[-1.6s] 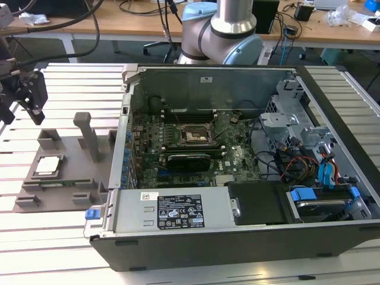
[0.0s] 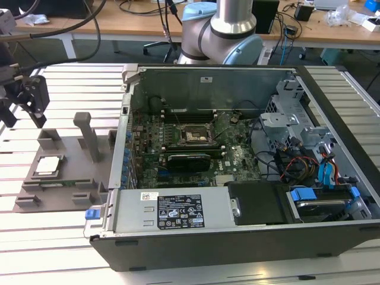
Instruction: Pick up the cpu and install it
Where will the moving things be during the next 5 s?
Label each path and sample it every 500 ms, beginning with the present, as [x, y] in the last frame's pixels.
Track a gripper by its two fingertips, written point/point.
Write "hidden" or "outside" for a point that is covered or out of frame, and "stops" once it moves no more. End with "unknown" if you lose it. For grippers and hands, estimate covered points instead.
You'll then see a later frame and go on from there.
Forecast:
gripper: [44, 127]/[18, 127] [45, 128]/[18, 127] [45, 128]/[19, 128] [45, 128]/[19, 128] [45, 129]/[19, 129] [46, 130]/[20, 130] [46, 131]/[21, 130] [47, 131]/[21, 131] [47, 132]/[22, 132] [48, 134]/[23, 133] [48, 135]/[23, 135]

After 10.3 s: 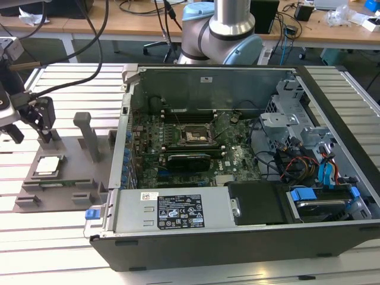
gripper: [50, 142]/[25, 142] [50, 142]/[26, 143] [51, 143]/[26, 143] [51, 143]/[26, 143] [51, 143]/[26, 144] [51, 143]/[27, 144] [52, 145]/[28, 146] [54, 148]/[30, 149] [54, 151]/[30, 152] [56, 154]/[33, 155] [57, 157]/[34, 158]

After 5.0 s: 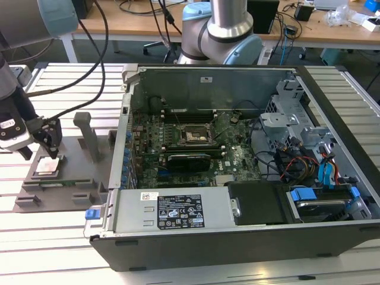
gripper: [57, 157]/[34, 158] [58, 159]/[35, 161] [60, 161]/[36, 163] [61, 164]/[38, 166] [62, 165]/[40, 167] stops

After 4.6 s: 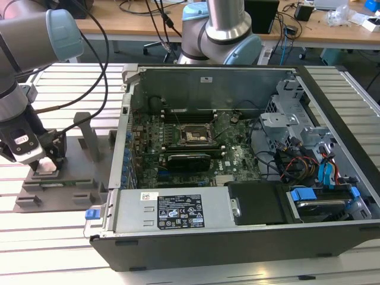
silver square CPU: [47, 164] [47, 164] [47, 164] [46, 164] [45, 162] [45, 162] [43, 160] [42, 158] [40, 156] [39, 154] [37, 153]
gripper: [62, 167]/[42, 169] [62, 167]/[42, 169] [62, 167]/[42, 169] [61, 166]/[41, 168] [61, 166]/[41, 168] [60, 165]/[40, 167] [59, 163]/[39, 165] [58, 162]/[38, 164] [57, 160]/[36, 162] [56, 158]/[35, 160] [55, 157]/[34, 159]

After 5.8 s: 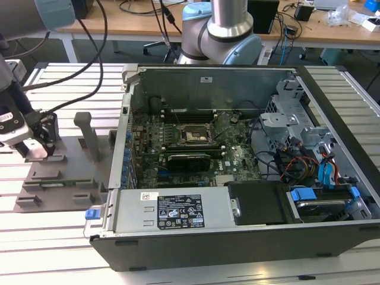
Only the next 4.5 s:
silver square CPU: [36, 150] [33, 147] [31, 144] [28, 141] [25, 137] [22, 132] [18, 125] [12, 114] [6, 102] [0, 91]
gripper: [53, 154]/[32, 156] [52, 152]/[30, 154] [49, 147]/[27, 149] [47, 144]/[24, 146] [45, 140]/[21, 142] [41, 135]/[17, 137] [37, 129]/[13, 131] [31, 118]/[5, 120] [21, 103]/outside [18, 97]/outside

